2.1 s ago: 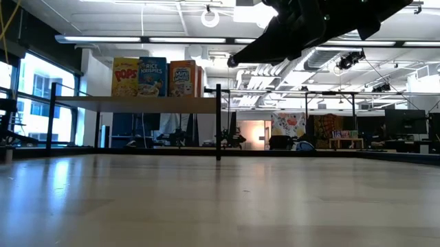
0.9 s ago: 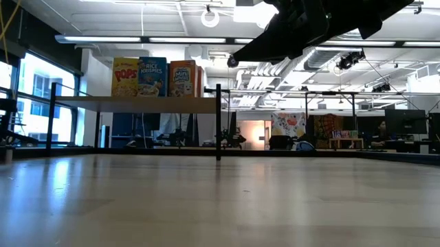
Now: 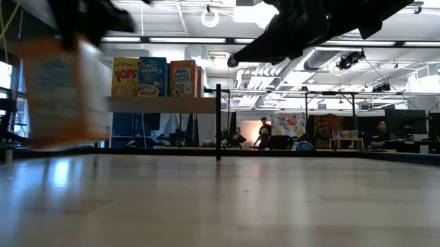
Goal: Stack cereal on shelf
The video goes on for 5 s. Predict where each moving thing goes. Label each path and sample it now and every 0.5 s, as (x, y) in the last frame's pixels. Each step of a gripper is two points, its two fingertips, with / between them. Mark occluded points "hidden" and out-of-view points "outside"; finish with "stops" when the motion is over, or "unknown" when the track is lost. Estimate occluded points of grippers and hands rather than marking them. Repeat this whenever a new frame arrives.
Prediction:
orange Mini Wheats cereal box: (65, 94) (170, 113) (169, 121) (168, 123) (174, 126) (184, 129) (188, 130) (186, 121) (185, 99) (185, 82) (185, 68)
robot's left gripper: (69, 46)/(45, 31) (170, 80)/(167, 76) (171, 88)/(168, 86) (170, 93)/(166, 91) (175, 93)/(172, 91) (179, 91)/(174, 87) (185, 100)/(187, 96) (187, 106)/(189, 104) (190, 56)/(188, 53) (186, 47)/(185, 45) (183, 49)/(182, 48)

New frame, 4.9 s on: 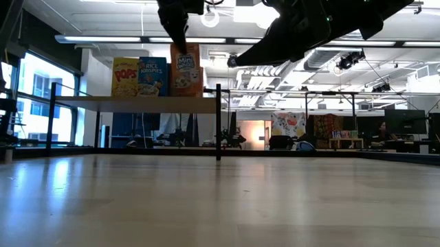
orange Mini Wheats cereal box: (186, 68) (185, 68) (188, 77) stops
robot's left gripper: (183, 49)/(183, 48) (182, 49)/(182, 48) (182, 49)/(181, 49) (192, 37)/(192, 36) (211, 60)/(211, 61) (201, 53)/(201, 53) (188, 59)/(188, 59) (178, 72)/(178, 72) (168, 55)/(168, 54) (154, 47)/(154, 47) (142, 56)/(142, 56)
robot's right gripper: (236, 61)/(236, 62) (236, 61)/(236, 62) (236, 61)/(236, 62) (237, 63)/(236, 63) (238, 65)/(237, 65) (238, 65)/(237, 65) (238, 65)/(238, 66) (237, 64)/(237, 64) (236, 65)/(236, 66) (242, 53)/(241, 54) (264, 62)/(264, 63)

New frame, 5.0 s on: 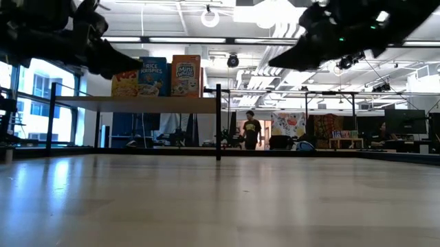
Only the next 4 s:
robot's left gripper: (142, 56)/(142, 56) (129, 61)/(129, 61) (118, 60)/(118, 60) (120, 76)/(120, 76) (121, 81)/(121, 81) stops
robot's right gripper: (264, 62)/(264, 63) (313, 63)/(313, 63) (332, 75)/(332, 75) stops

